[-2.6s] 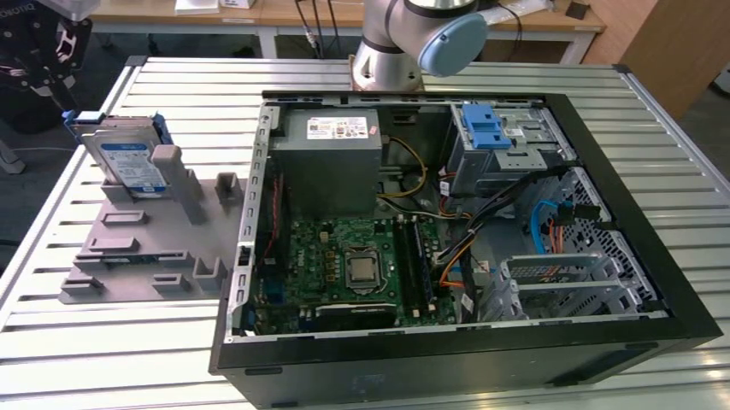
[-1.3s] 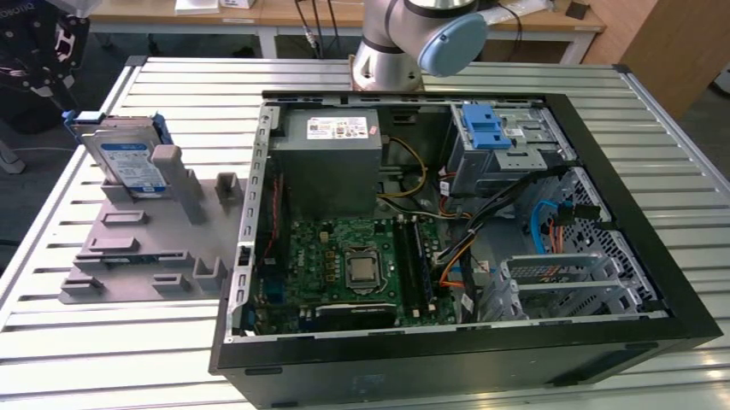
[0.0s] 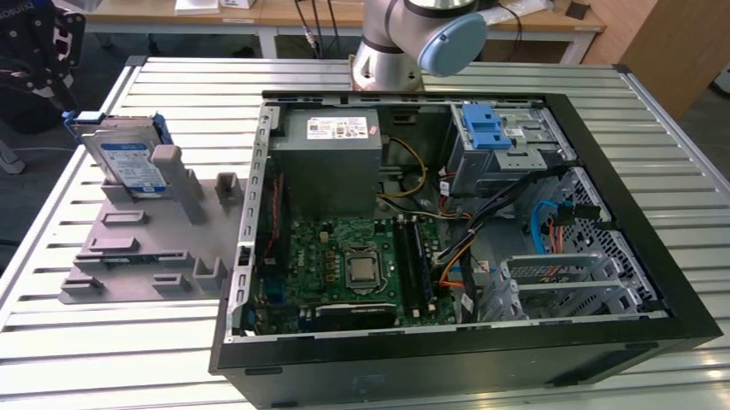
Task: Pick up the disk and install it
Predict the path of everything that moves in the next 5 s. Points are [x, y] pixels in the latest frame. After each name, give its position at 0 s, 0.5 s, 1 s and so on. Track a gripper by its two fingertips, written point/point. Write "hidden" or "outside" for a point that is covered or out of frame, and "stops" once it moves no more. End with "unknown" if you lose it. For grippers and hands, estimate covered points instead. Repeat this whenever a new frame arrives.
gripper: [73, 114]/[72, 114] [73, 114]/[72, 114] [72, 114]/[72, 115] [73, 115]/[72, 115] [72, 115]/[72, 115] [72, 115]/[72, 115] [73, 115]/[73, 115] [74, 114]/[74, 115] [79, 110]/[70, 120] [86, 105]/[68, 126] [93, 104]/[71, 129]

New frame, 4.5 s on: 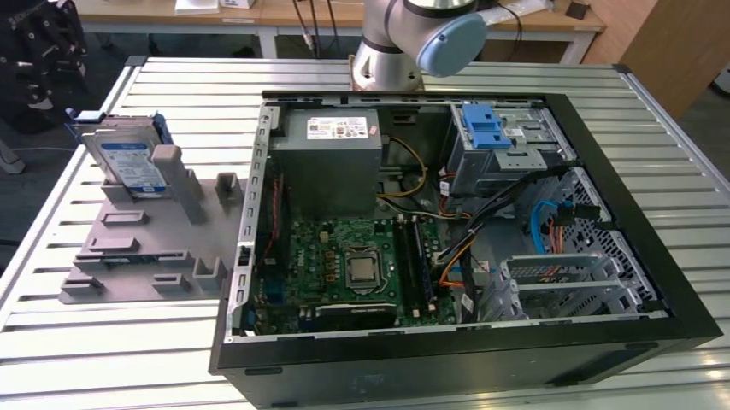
gripper: [86, 105]/[68, 126] [93, 104]/[71, 129] [97, 107]/[76, 133] [100, 112]/[79, 137] [100, 114]/[79, 139] [100, 117]/[81, 142] [103, 119]/[85, 144] [107, 125]/[89, 149] [110, 130]/[93, 154] stops

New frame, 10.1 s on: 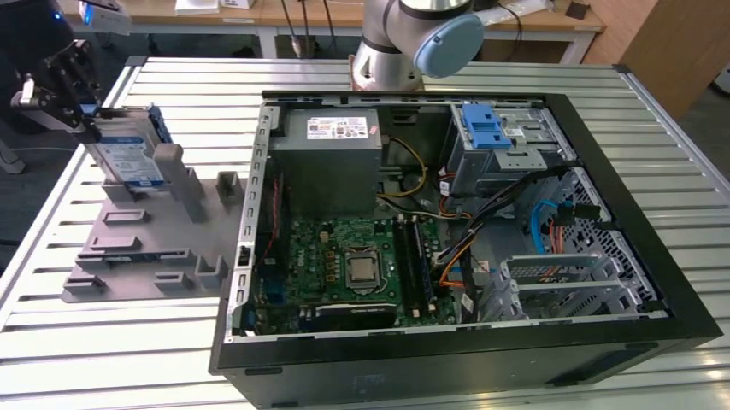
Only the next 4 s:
hard disk in blue caddy: [125, 146] [124, 144] [123, 142] [122, 141] [120, 139] [119, 137] stops
gripper: [104, 133]/[96, 147] [102, 130]/[94, 143] [101, 129]/[93, 142] [100, 127]/[92, 141] [99, 126]/[91, 139] [97, 124]/[90, 137] [96, 122]/[88, 135] stops

